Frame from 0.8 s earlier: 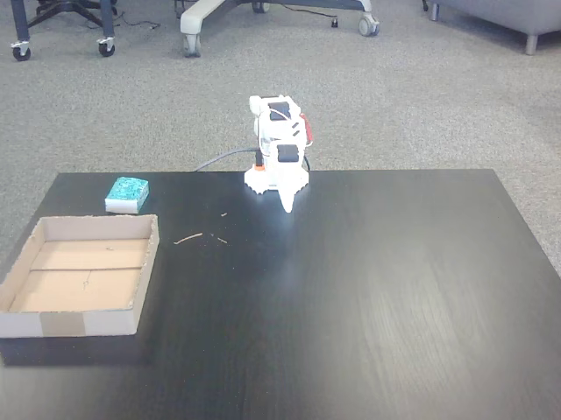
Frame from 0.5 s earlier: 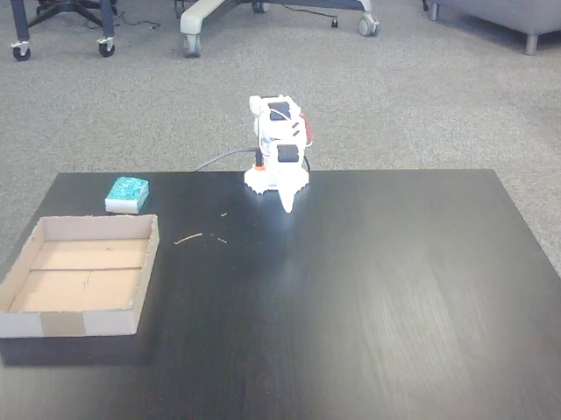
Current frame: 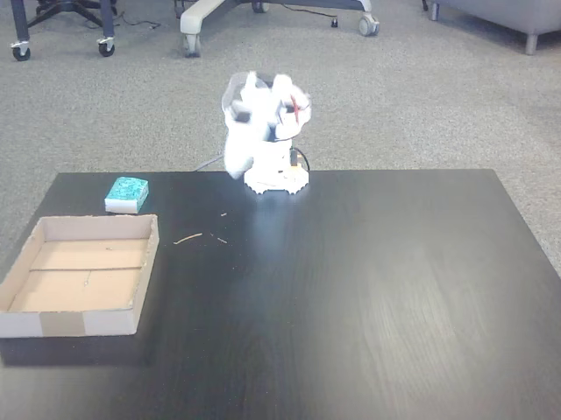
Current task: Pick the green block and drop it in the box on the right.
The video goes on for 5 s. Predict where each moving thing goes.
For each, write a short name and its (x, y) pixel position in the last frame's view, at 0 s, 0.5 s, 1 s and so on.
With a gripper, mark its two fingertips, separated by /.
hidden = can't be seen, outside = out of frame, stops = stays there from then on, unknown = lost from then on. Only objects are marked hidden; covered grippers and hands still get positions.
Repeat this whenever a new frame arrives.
green and white block: (127, 195) (127, 195) (127, 195) (139, 194) (98, 189) (57, 183) (70, 242) (78, 278) stops
white robot gripper: (233, 175)/(236, 178) (139, 138)/(199, 158) (113, 188)/(174, 194) (112, 207)/(158, 203) (78, 197)/(114, 201) (45, 186)/(71, 199) (131, 178)/(143, 186) (282, 178)/(282, 182) (289, 208)/(289, 211) stops

